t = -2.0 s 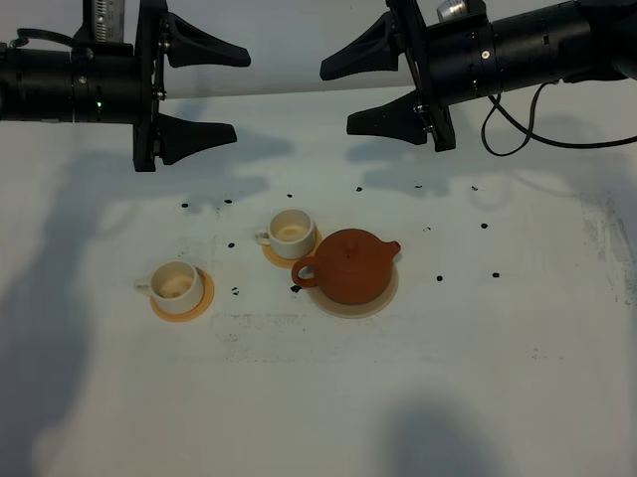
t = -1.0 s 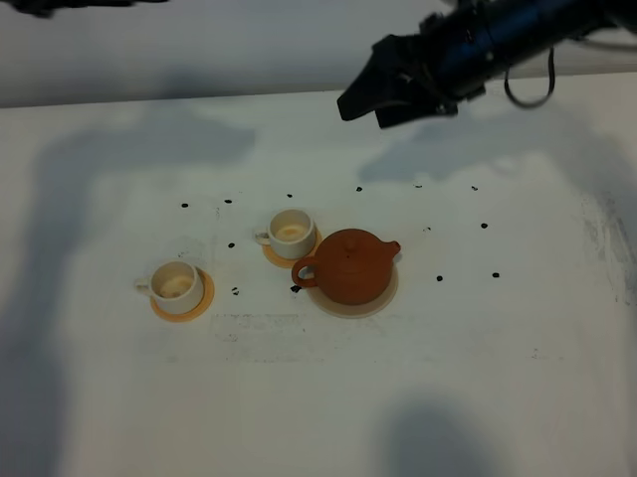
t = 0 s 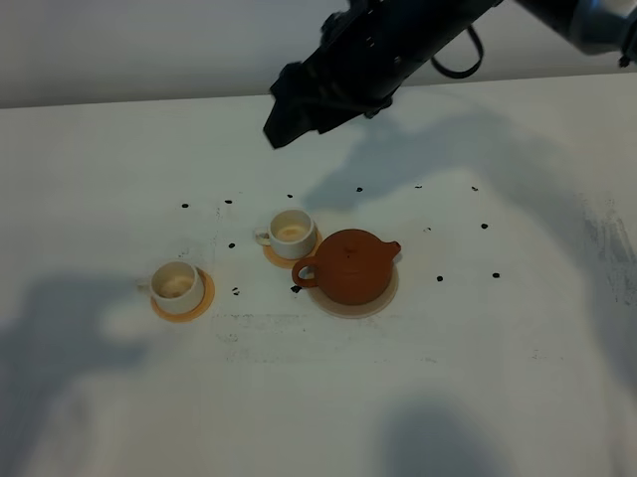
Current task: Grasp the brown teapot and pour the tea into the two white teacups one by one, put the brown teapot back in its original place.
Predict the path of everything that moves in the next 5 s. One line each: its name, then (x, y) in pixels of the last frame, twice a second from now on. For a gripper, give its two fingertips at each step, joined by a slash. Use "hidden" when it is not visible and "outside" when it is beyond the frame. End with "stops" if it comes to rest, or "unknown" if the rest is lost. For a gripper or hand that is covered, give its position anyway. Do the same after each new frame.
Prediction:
right gripper: (271, 138)/(320, 125) (258, 171)/(308, 152) (244, 204)/(295, 179) (242, 221)/(292, 192) (255, 219)/(303, 186) (268, 212)/(315, 178) (276, 206)/(323, 172) (277, 207)/(323, 174) (276, 211)/(322, 178) (275, 214)/(321, 181) (267, 227)/(312, 193)

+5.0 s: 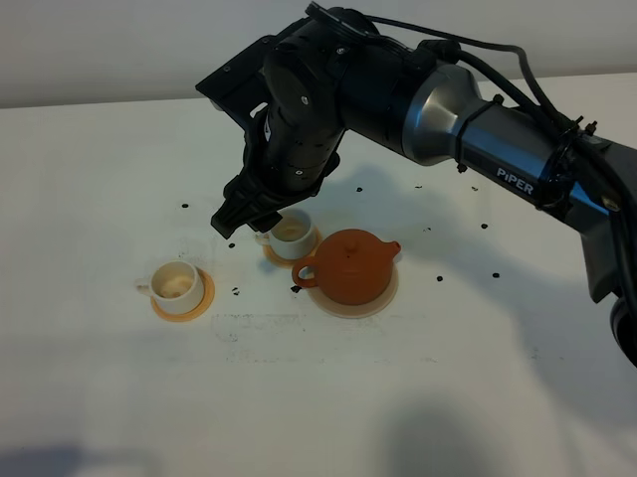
right gripper: (268, 224)/(313, 190) (256, 263)/(303, 225) (265, 275)/(309, 237) (275, 273)/(320, 235) (272, 279)/(316, 240) (276, 290)/(320, 248) (278, 295)/(321, 253) (279, 294)/(322, 252) (286, 299)/(329, 258) (284, 306)/(328, 265) (280, 317)/(323, 273)

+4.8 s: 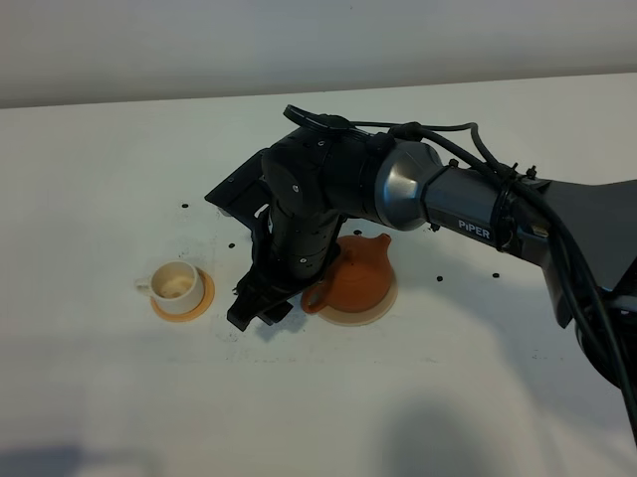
brown teapot: (350, 274) (348, 275) (346, 276) (346, 278) (346, 279) (346, 280) (346, 282) (345, 285) stops
round beige saucer: (350, 285) (348, 286) (346, 287) (346, 289) (346, 290) (346, 291) (345, 294) (344, 296) stops
right gripper: (279, 315)/(322, 271) (281, 319)/(325, 276) (283, 324)/(327, 281) (287, 327)/(330, 283) (289, 328)/(332, 284) (295, 331)/(338, 286) (303, 340)/(345, 294) (311, 348)/(353, 301) (318, 356)/(359, 307) (323, 361)/(363, 310) (332, 355)/(372, 308)

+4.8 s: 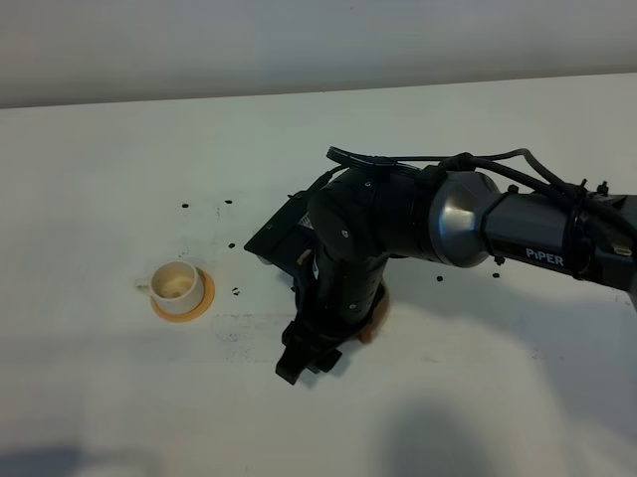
right gripper: (327, 363)/(365, 312) (338, 344)/(381, 302) (349, 324)/(397, 292) (358, 309)/(409, 284) (360, 311)/(411, 285) (362, 313)/(413, 286) (365, 318)/(416, 290) (366, 321)/(415, 294) (363, 323)/(412, 296) stops

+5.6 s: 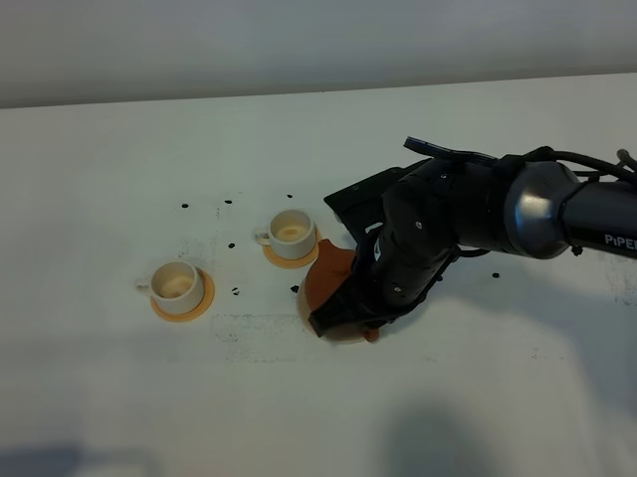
brown teapot: (344, 287) (344, 287) (342, 285) (336, 276) (337, 252) (339, 225) (339, 206) (355, 167) (343, 193) (340, 205) (338, 206)
right gripper: (370, 322)/(389, 311) (371, 321)/(385, 313) (371, 319)/(380, 313) (368, 309)/(377, 303) (370, 286)/(379, 280) (373, 259)/(381, 253) (373, 240)/(382, 234) (390, 199)/(398, 192) (380, 221)/(387, 213) (379, 228)/(385, 220) (378, 225)/(383, 217)

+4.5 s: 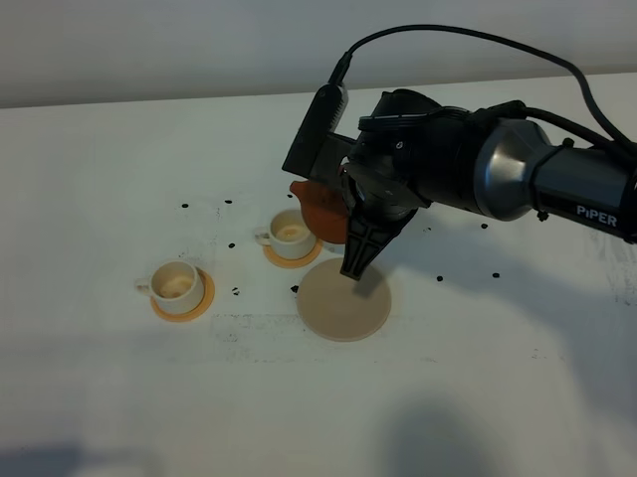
brown teapot: (339, 206) (338, 206) (337, 207) (338, 211) (343, 207) (348, 201) (344, 204) (344, 201) (343, 200) (342, 198) (342, 192)
right gripper: (378, 229)/(384, 221) (378, 225)/(383, 217) (378, 222)/(382, 213) (378, 218)/(381, 209) (380, 207)/(382, 198) (383, 199)/(384, 190) (378, 199)/(378, 190) (378, 195)/(377, 186) (376, 191)/(374, 182) (374, 187)/(372, 178) (373, 181)/(371, 172)

